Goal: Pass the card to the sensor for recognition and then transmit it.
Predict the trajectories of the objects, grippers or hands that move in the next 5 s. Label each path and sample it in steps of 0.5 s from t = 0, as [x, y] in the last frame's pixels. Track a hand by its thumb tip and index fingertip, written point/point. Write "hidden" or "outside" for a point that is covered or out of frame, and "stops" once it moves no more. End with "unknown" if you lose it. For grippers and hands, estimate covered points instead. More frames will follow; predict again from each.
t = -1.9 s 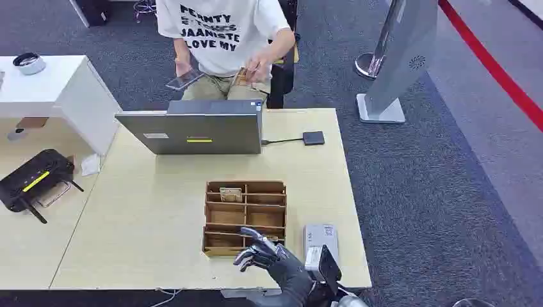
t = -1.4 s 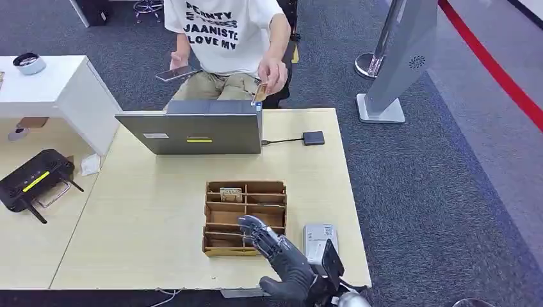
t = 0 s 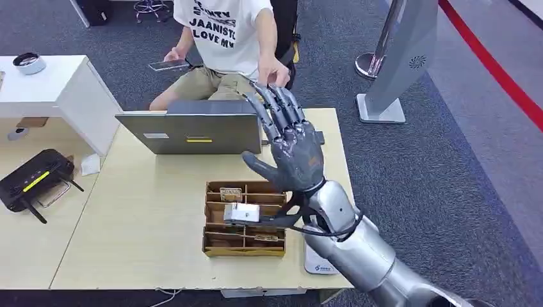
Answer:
small gold card: [258, 95] [260, 103] [265, 107] [265, 105] [263, 108] [262, 119] [281, 140] [319, 173] [332, 206] [326, 220] [323, 227]
robot hand: [244, 155]/[244, 94] [259, 128]/[243, 75] [261, 114]/[243, 75] [261, 112]/[250, 90] [259, 113]/[255, 102] [255, 120]/[254, 109] [274, 136]/[274, 126] [312, 170]/[314, 159] [326, 205]/[327, 195] [321, 219]/[323, 209] [318, 225]/[321, 216]
human hand on the left: [174, 54]/[165, 64] [169, 61]/[166, 74] [167, 62]/[167, 76] [166, 60]/[165, 74] [165, 59]/[164, 72] [169, 60]/[169, 73] [185, 66]/[184, 75] [200, 70]/[197, 75] [201, 67]/[196, 74] [191, 58]/[187, 67] [184, 51]/[180, 62]
human hand on the right: [262, 85]/[272, 89] [265, 92]/[274, 96] [266, 95]/[276, 99] [269, 94]/[278, 99] [270, 93]/[280, 97] [255, 85]/[263, 90] [225, 73]/[227, 81] [218, 68]/[216, 80] [215, 64]/[213, 79] [204, 61]/[197, 74] [197, 58]/[186, 70]

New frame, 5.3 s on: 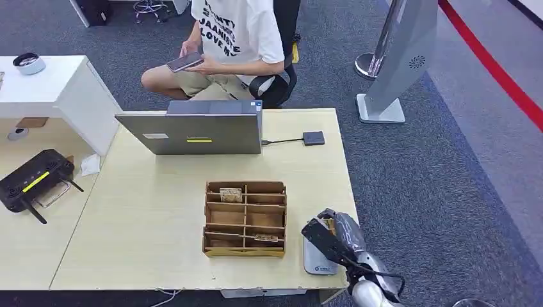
small gold card: [322, 226] [333, 219] [333, 220] [333, 228] [342, 230] [345, 230] [342, 224] [336, 237] [334, 240] stops
robot hand: [317, 224]/[321, 215] [328, 218]/[329, 209] [328, 218]/[328, 209] [328, 226]/[329, 217] [336, 229]/[338, 221] [338, 228]/[340, 221] [339, 222]/[338, 213] [335, 233]/[332, 224] [333, 238]/[330, 229] stops
human hand on the left: [184, 50]/[180, 62] [183, 52]/[179, 62] [184, 54]/[181, 65] [192, 60]/[186, 70] [187, 65]/[185, 75] [184, 68]/[185, 78] [175, 69]/[180, 75] [178, 61]/[179, 72] stops
human hand on the right: [196, 57]/[185, 70] [195, 58]/[184, 70] [198, 60]/[187, 72] [206, 64]/[196, 78] [217, 75]/[213, 86] [226, 81]/[223, 92] [223, 84]/[221, 92] [216, 83]/[214, 92] [213, 83]/[211, 92] stops

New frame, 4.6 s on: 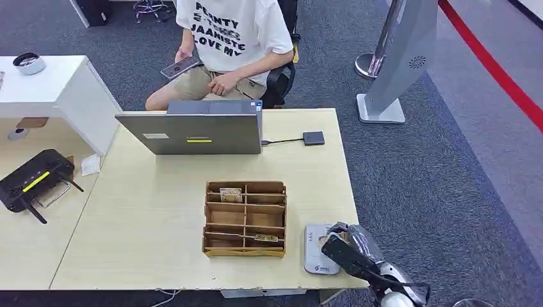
small gold card: [333, 240] [332, 240] [329, 237] [329, 231] [326, 231] [322, 239] [324, 238] [329, 226] [332, 225] [313, 189] hidden
robot hand: [333, 238]/[328, 230] [331, 238]/[328, 230] [327, 237]/[325, 227] [326, 231]/[325, 222] [323, 230]/[322, 221] [318, 238]/[316, 228] [318, 237]/[317, 229] [326, 226]/[326, 217] [327, 224]/[327, 215] [310, 189]/[309, 180] [288, 161]/[285, 151]
human hand on the right: [211, 82]/[210, 92] [211, 83]/[210, 92] [210, 83]/[210, 92] [209, 83]/[209, 92] [211, 83]/[210, 92] [215, 82]/[214, 92] [228, 81]/[228, 89] [265, 90]/[271, 99] [283, 106]/[292, 116] [283, 106]/[292, 116] [273, 100]/[282, 109]

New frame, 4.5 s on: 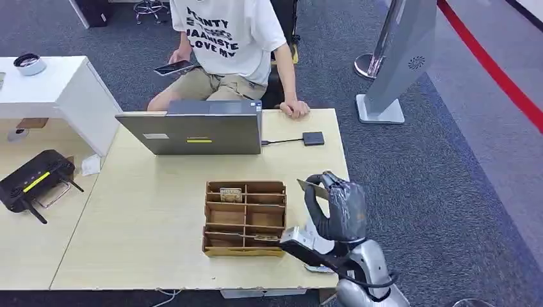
small gold card: [313, 189] hidden hidden hidden hidden [225, 87] [225, 94] [221, 95] [221, 94] [228, 92] [227, 92]
robot hand: [310, 189]/[309, 180] [288, 161]/[285, 151] [267, 133]/[260, 122] [247, 114]/[240, 96] [234, 131]/[238, 85] [244, 156]/[237, 104] [288, 192]/[241, 165] [251, 238]/[239, 182] [234, 256]/[238, 206] [246, 239]/[242, 227] [256, 231]/[253, 220]
human hand on the left: [171, 59]/[171, 69] [172, 58]/[170, 68] [173, 57]/[169, 67] [174, 56]/[169, 66] [177, 56]/[172, 66] [184, 57]/[177, 67] [199, 61]/[187, 68] [192, 62]/[186, 69] [192, 64]/[188, 72] [198, 66]/[194, 74] [196, 66]/[192, 74]
human hand on the right: [283, 106]/[292, 116] [273, 100]/[282, 109] [263, 94]/[272, 102] [252, 89]/[261, 95] [236, 84]/[241, 91] [226, 83]/[229, 90] [226, 88]/[228, 96] [220, 89]/[219, 97] [220, 88]/[218, 97] [227, 85]/[228, 95] [227, 85]/[228, 95]

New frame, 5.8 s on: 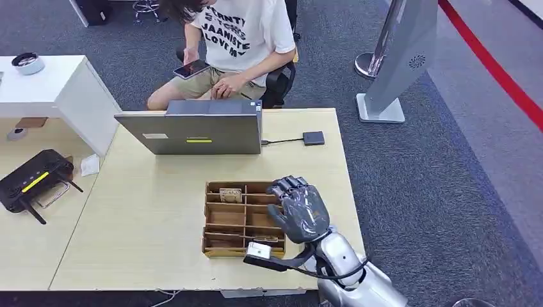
small gold card: [217, 95] hidden hidden hidden hidden hidden [277, 95] [281, 109] [283, 119] hidden hidden
long gold bookmark: [266, 206] [266, 206] [266, 206] [266, 206] [269, 207] [279, 198] [308, 172] [329, 159] [313, 148] [289, 126] [269, 99]
robot hand: [271, 208]/[268, 190] [271, 209]/[269, 194] [272, 210]/[269, 199] [272, 211]/[270, 204] [273, 211]/[272, 204] [281, 201]/[281, 194] [316, 184]/[320, 179] [345, 180]/[351, 175] [329, 170]/[333, 164] [300, 145]/[301, 136] [274, 114]/[270, 102]
human hand on the left: [187, 61]/[184, 70] [188, 63]/[186, 71] [190, 64]/[187, 72] [192, 66]/[189, 74] [196, 67]/[194, 75] [198, 68]/[195, 76] [196, 69]/[193, 77] [191, 69]/[190, 76] [189, 66]/[187, 74] [186, 63]/[185, 72] [181, 59]/[181, 69]
human hand on the right: [215, 87]/[215, 97] [218, 87]/[218, 96] [222, 86]/[222, 96] [226, 86]/[226, 95] [233, 85]/[234, 94] [238, 84]/[239, 94] [258, 87]/[262, 94] [257, 52]/[261, 52] outside outside outside

